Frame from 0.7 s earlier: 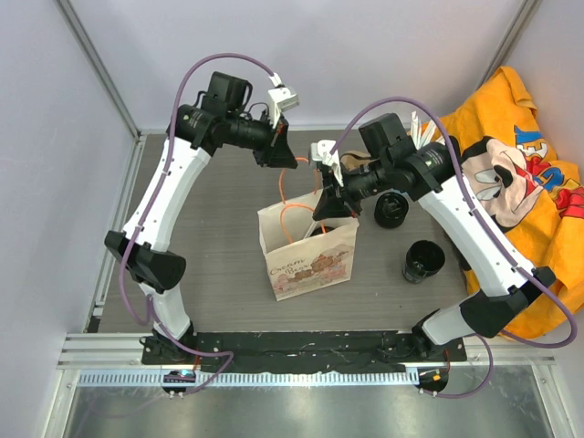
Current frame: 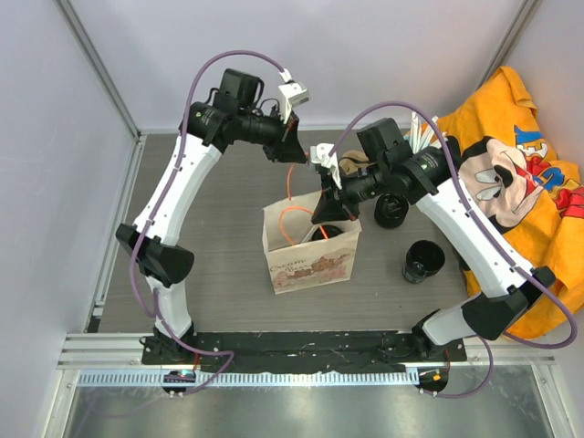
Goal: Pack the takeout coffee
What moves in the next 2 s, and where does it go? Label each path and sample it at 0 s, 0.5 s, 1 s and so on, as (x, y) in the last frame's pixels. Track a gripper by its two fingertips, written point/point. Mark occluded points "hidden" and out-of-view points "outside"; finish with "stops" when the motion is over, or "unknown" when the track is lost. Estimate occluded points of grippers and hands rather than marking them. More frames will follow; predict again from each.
robot's left gripper: (307, 159)/(308, 159) (314, 156)/(314, 156) (303, 146)/(318, 166) (247, 121)/(270, 145) (144, 144)/(179, 151)
robot's right gripper: (312, 219)/(312, 219) (311, 218)/(311, 218) (314, 228)/(312, 205) (336, 199)/(346, 159) (417, 138)/(462, 115)

